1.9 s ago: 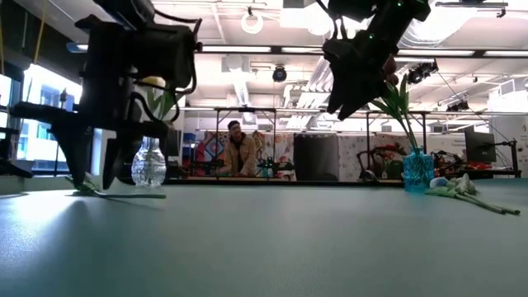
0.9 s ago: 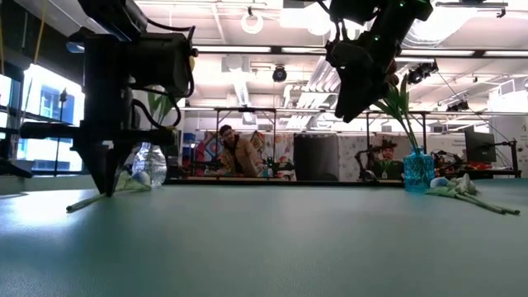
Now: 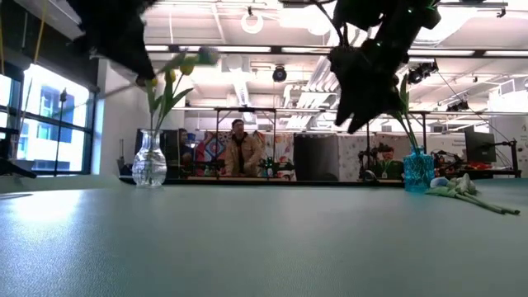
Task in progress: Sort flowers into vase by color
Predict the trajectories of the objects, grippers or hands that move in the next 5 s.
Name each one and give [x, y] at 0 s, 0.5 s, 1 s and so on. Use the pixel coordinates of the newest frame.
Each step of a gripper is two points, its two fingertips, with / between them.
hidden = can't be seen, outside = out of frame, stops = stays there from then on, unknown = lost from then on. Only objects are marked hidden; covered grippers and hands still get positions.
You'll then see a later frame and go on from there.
pale blue flower with green stem: [155, 74] [84, 24] hidden hidden hidden hidden hidden hidden hidden hidden hidden
robot's left gripper: [153, 80]/[153, 80] outside outside outside outside outside outside outside outside outside outside
robot's right gripper: [338, 126]/[348, 133] [320, 106]/[333, 119] [329, 104]/[343, 117] [332, 103]/[347, 117] [338, 100]/[355, 115] [336, 94]/[354, 111] [334, 87]/[353, 106] [333, 88]/[351, 106] [405, 135]/[431, 140] [451, 188]/[480, 188] [457, 200]/[485, 199]

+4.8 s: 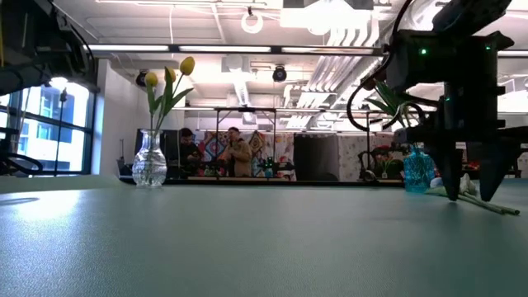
pale blue flower with green stem: [460, 195] [438, 195] [376, 156] [309, 75] [271, 27] [243, 18] [215, 16] [206, 16] [210, 18] [212, 19] hidden
pale blue flower with green stem: [472, 194] [448, 196] [388, 195] [357, 194] [360, 195] stops
robot's right gripper: [453, 201]/[482, 202] [439, 198]/[452, 199] [368, 172]/[368, 172] [278, 37]/[278, 37] outside outside outside outside outside outside [232, 52]/[239, 68]

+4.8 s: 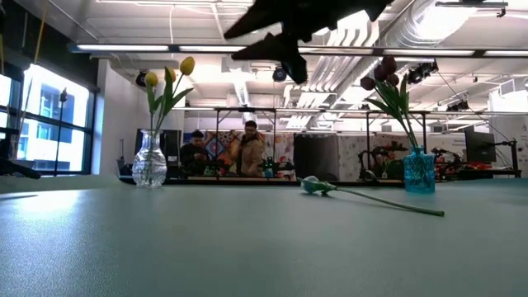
robot's right gripper: [227, 38]/[232, 55] [239, 64]/[246, 79] [244, 74]/[253, 87] [245, 77]/[255, 90] [244, 76]/[255, 89] [245, 76]/[255, 89] [278, 112]/[290, 121] [277, 111]/[289, 120] [274, 109]/[285, 118] [316, 160]/[328, 162] [352, 195]/[365, 195]

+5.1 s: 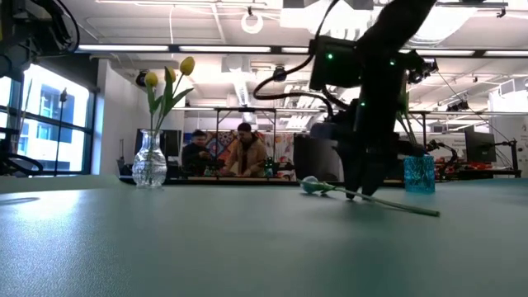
pale blue flower with green stem: [359, 195] [340, 195] [346, 195] [348, 195] [336, 185] [278, 138] [234, 79] [197, 27] [158, 21] [153, 29] [153, 35]
robot's right gripper: [350, 201]/[363, 202] [330, 188]/[331, 189] [246, 97]/[246, 97] [318, 146]/[321, 148] [334, 189]/[353, 194] [311, 188]/[312, 188] [220, 41]/[220, 42] outside outside outside outside

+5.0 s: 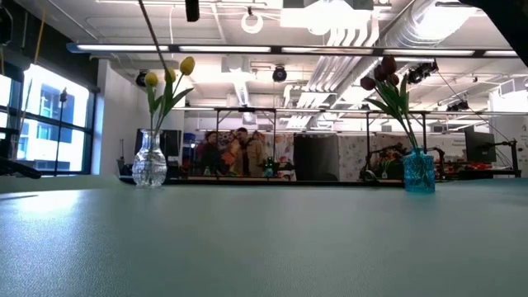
pale blue flower with green stem: [153, 35] [154, 36] [111, 23] hidden hidden hidden hidden hidden hidden hidden hidden
robot's right gripper: outside outside [172, 66]/[183, 79] [199, 93]/[211, 101] [208, 100]/[219, 107] [210, 102]/[222, 109] [212, 103]/[223, 109] [211, 103]/[223, 109] [211, 101]/[222, 108] [212, 102]/[223, 109] [202, 30]/[211, 42]

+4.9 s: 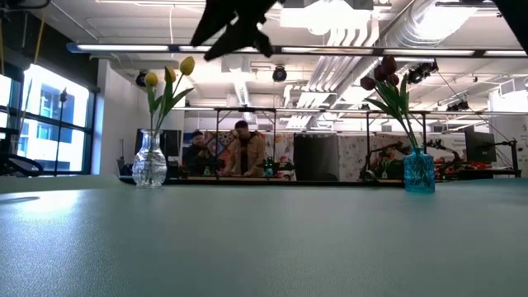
robot's right gripper: [196, 47]/[207, 59] outside outside outside outside outside outside outside outside outside outside

